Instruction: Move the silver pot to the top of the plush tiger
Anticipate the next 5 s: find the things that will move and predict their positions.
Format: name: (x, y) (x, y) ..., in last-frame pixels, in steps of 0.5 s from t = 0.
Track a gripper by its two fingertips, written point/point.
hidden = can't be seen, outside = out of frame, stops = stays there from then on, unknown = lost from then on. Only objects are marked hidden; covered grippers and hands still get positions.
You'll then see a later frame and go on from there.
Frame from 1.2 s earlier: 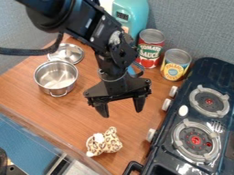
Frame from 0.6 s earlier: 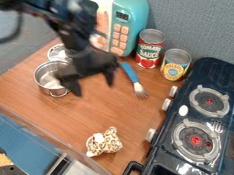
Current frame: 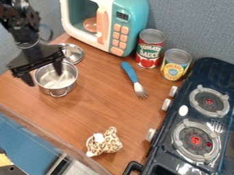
silver pot: (56, 77) (57, 77) (61, 76) (65, 74) (64, 74) (62, 72) (85, 74) (117, 95) (130, 111) (130, 114) (129, 113)
black robot gripper: (32, 86)/(59, 75) (32, 89)/(56, 79) (39, 87)/(54, 80) (45, 85)/(53, 81) (44, 83)/(49, 80) (40, 78)/(46, 76) (60, 79)/(65, 77) (91, 98)/(97, 96) (105, 114)/(111, 112) (104, 119)/(111, 117) (101, 119)/(112, 117)

